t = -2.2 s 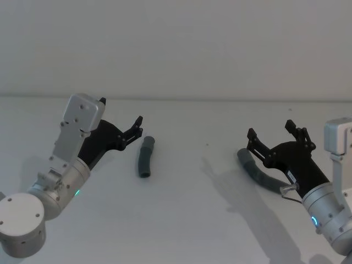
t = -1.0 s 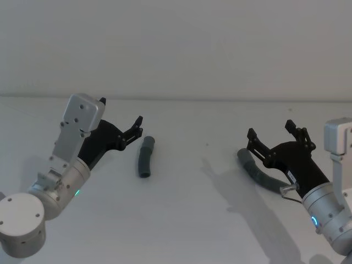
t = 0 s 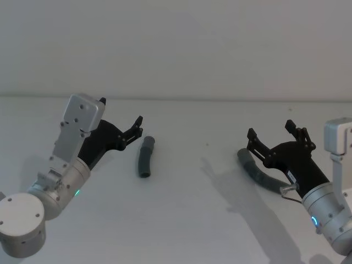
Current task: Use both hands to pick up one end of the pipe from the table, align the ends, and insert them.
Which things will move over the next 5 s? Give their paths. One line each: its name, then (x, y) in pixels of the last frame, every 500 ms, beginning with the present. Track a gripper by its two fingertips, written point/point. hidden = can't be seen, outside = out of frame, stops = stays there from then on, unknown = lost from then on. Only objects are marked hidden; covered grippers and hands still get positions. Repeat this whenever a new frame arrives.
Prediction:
robot's left gripper: (106, 100)/(140, 119) (108, 105)/(142, 123) (113, 119)/(147, 133) (118, 130)/(150, 142) (125, 136)/(156, 148) (129, 142)/(159, 153) (129, 149)/(159, 160) (129, 148)/(158, 159) stops
robot's right gripper: (251, 129)/(288, 120) (248, 133)/(284, 122) (249, 142)/(283, 128) (251, 148)/(284, 134) (249, 155)/(281, 142) (249, 158)/(280, 145) (245, 166)/(275, 150) (244, 172)/(273, 155) (244, 174)/(272, 157) (241, 178)/(269, 160) (239, 180)/(267, 162)

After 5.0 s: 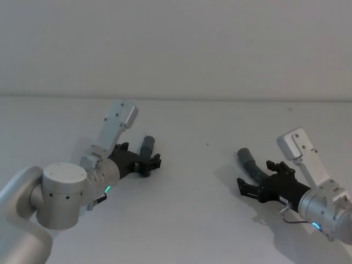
short gray hose with white connector: (146, 156) (146, 156) (146, 156) (144, 155) (141, 155) (143, 152) (148, 146) (158, 138) (167, 134) (173, 130) (173, 129)
curved gray corrugated hose: (260, 174) (260, 174) (257, 175) (255, 177) (255, 177) (255, 173) (258, 163) (268, 147) (271, 142) (266, 146) (256, 146)
robot's left gripper: (128, 145)/(158, 158) (128, 145)/(158, 158) (128, 145)/(158, 158) (132, 147)/(154, 156) (138, 150)/(147, 154) (139, 149)/(148, 153) (146, 141)/(155, 146) (159, 133)/(166, 140) (169, 129)/(174, 138) (176, 123)/(178, 134) (177, 122)/(178, 134)
robot's right gripper: (239, 180)/(267, 162) (242, 177)/(262, 164) (249, 174)/(256, 169) (252, 173)/(255, 171) (252, 173)/(255, 171) (252, 172)/(255, 170) (256, 158)/(260, 156) (268, 142)/(271, 139) (269, 140)/(272, 137) (265, 148)/(267, 144) (257, 146)/(259, 142)

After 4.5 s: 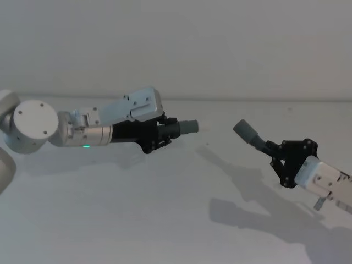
curved gray corrugated hose: (266, 146) (256, 146) (246, 146) (243, 141) (244, 138) (249, 138) (249, 138) (248, 138) (245, 138) (243, 136) (241, 135)
robot's right gripper: (265, 148)/(267, 144) (257, 146)/(259, 142) (245, 148)/(246, 144) (239, 142)/(240, 138) (242, 140)/(242, 136) (247, 139)/(248, 135) (247, 140)/(247, 136) (246, 139)/(246, 135) (243, 140)/(243, 136) (240, 138)/(240, 134) (237, 136)/(237, 132)

